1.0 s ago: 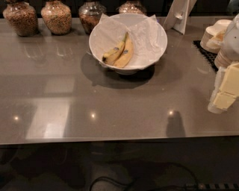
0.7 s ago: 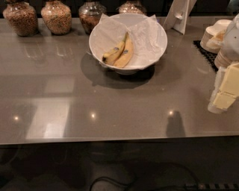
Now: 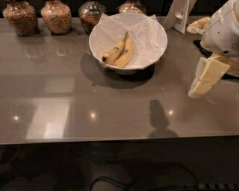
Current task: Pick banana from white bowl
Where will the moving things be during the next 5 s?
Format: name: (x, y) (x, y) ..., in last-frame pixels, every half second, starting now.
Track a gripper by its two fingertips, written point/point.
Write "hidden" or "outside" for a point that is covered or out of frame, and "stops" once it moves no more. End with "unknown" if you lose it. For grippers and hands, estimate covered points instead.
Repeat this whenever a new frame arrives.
robot gripper: (188, 29)/(192, 95) (161, 20)/(172, 83) (144, 15)/(161, 76) (130, 9)/(154, 66) (118, 4)/(143, 56) (110, 4)/(137, 54) (106, 12)/(131, 54) (104, 25)/(125, 56) (103, 37)/(119, 58) (103, 40)/(118, 59) (102, 44)/(117, 60)

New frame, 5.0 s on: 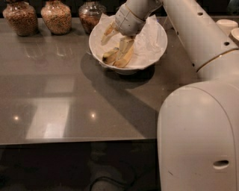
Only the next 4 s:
yellow banana with dark tip: (115, 52) (115, 52) (115, 52) (114, 51) (112, 50) (114, 47) (115, 44) (120, 35) (124, 24)
robot gripper: (102, 44)/(117, 60) (102, 47)/(117, 62) (102, 50)/(116, 64) (103, 52)/(115, 64) (103, 51)/(112, 62) (105, 46)/(115, 57) (106, 40)/(118, 52) (114, 27)/(124, 42) (120, 12)/(129, 29)

